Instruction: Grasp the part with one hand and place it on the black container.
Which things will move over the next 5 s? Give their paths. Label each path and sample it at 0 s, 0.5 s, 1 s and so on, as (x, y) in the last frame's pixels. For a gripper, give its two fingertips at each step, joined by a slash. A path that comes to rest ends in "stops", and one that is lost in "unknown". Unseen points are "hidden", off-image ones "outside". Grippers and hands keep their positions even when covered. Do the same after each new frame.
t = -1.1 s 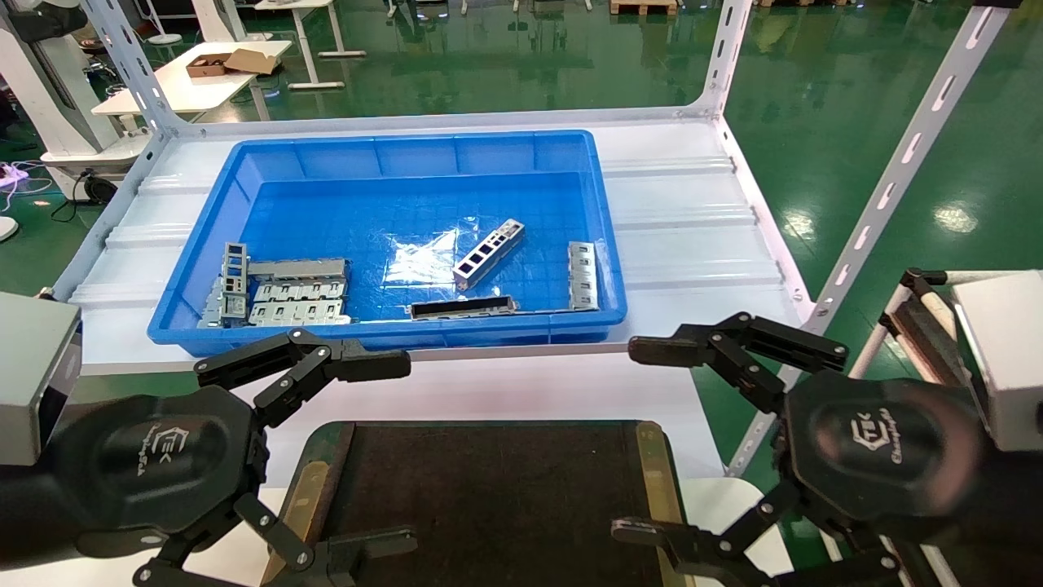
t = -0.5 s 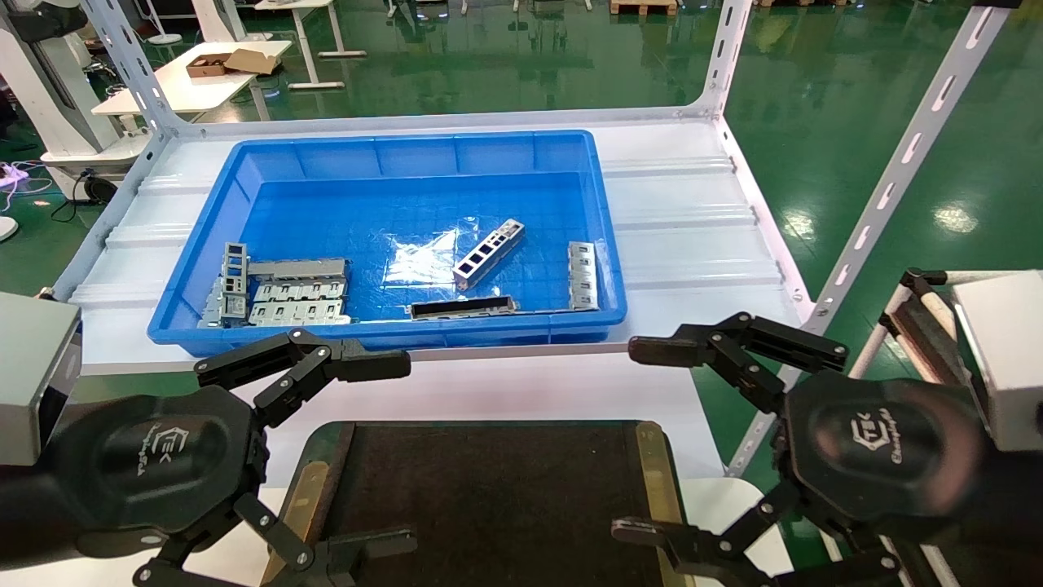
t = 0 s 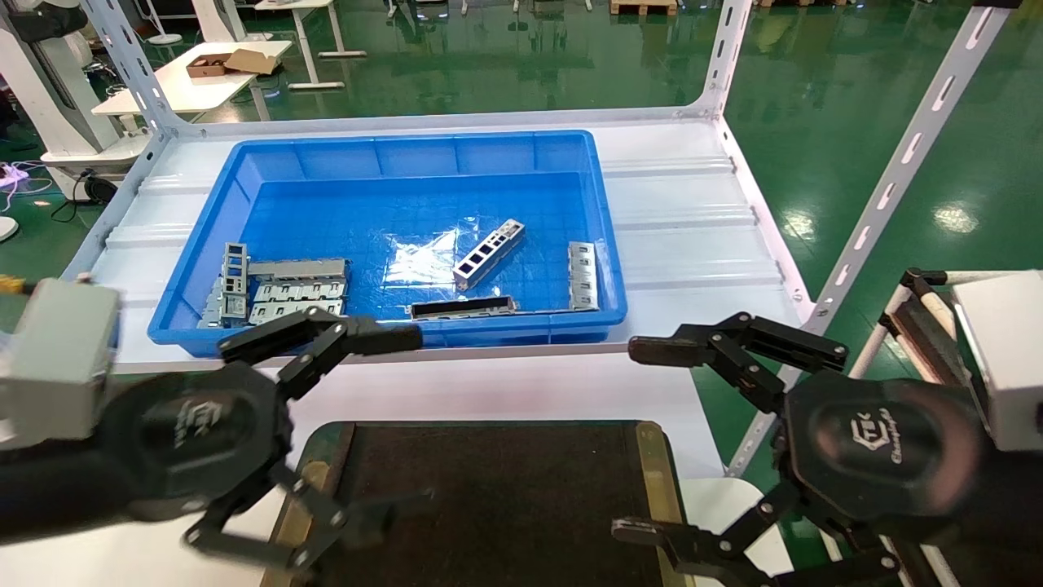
silver perforated metal bracket: (489, 254) (489, 254) (489, 254) (489, 254) (489, 254) (490, 253) (502, 236) (548, 216) (599, 353) (608, 546) (564, 495)
robot's left gripper: (423, 452)/(407, 337) (478, 307)/(440, 248) (511, 255)/(467, 217) (511, 260)/(468, 228) (500, 266)/(464, 241) (486, 265)/(468, 253) (495, 243)/(485, 236) (522, 221)/(513, 212) (562, 397)/(556, 381) (582, 562)/(573, 548) (554, 491)/(543, 489)
robot's right gripper: (628, 528)/(628, 345) (628, 528)/(628, 345) (628, 528)/(628, 345) (626, 525)/(627, 346) (612, 503)/(615, 359) (596, 459)/(598, 391) (592, 432)/(593, 415) stops

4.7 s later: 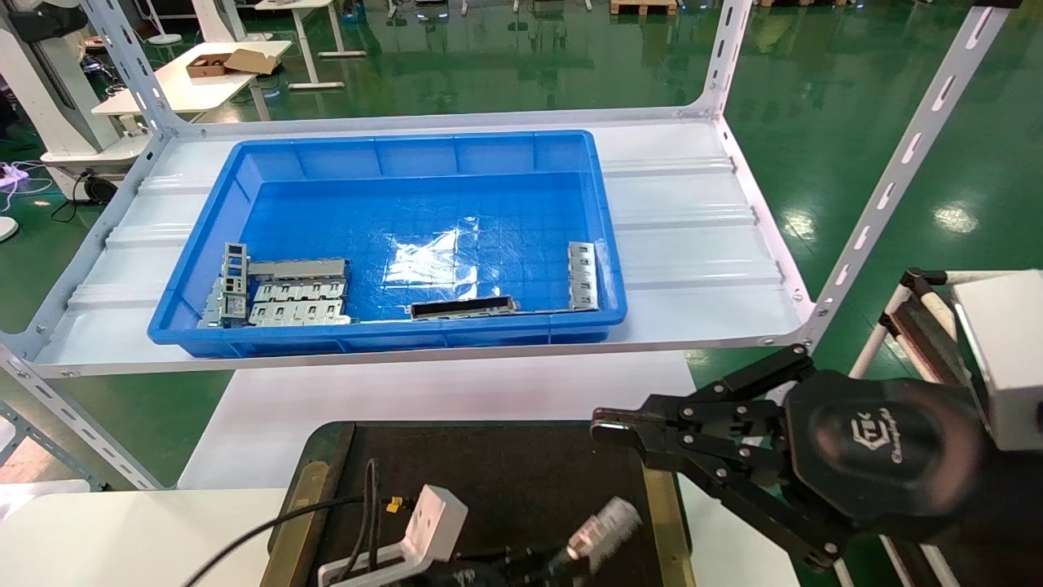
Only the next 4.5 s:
silver perforated metal bracket: (592, 545) (546, 461) (541, 468) (537, 475) (536, 480) (544, 486) stops
robot's left gripper: (574, 543)/(564, 534) (544, 472)/(534, 472) (533, 474)/(523, 476) (537, 486)/(527, 488) (537, 494)/(526, 497) (541, 482)/(517, 485) (513, 481)/(471, 467) (452, 496)/(408, 462) (453, 489)/(418, 430) (437, 450)/(407, 374)
robot's right gripper: (592, 428)/(592, 419) (592, 428)/(592, 419) (592, 428)/(592, 419) (592, 428)/(592, 419) (592, 432)/(593, 414) (596, 461)/(599, 389) (612, 503)/(615, 359) (626, 525)/(627, 346) stops

